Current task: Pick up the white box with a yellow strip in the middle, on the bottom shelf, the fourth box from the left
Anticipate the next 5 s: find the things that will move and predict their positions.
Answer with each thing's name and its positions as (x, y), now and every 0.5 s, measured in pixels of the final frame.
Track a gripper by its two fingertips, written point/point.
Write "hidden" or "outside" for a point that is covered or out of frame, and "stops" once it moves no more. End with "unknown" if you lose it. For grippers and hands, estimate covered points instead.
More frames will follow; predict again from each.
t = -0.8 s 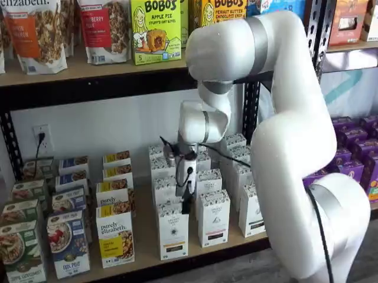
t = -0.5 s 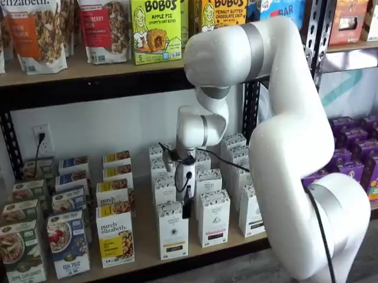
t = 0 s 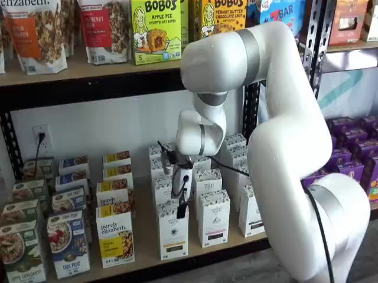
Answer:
white box with yellow strip: (173, 231) (173, 231) (173, 231) (173, 231) (173, 231) (173, 231) (173, 231) (174, 231) (174, 233) (175, 240) (178, 248)
gripper: (180, 215)/(175, 198) (180, 216)/(174, 198) (181, 216)/(176, 199) (181, 218)/(176, 202) (181, 221)/(176, 204) (180, 221)/(176, 206) (181, 221)/(177, 208) (181, 219)/(178, 210) (181, 221)/(178, 212) (182, 227)/(179, 218) (187, 235)/(183, 225)

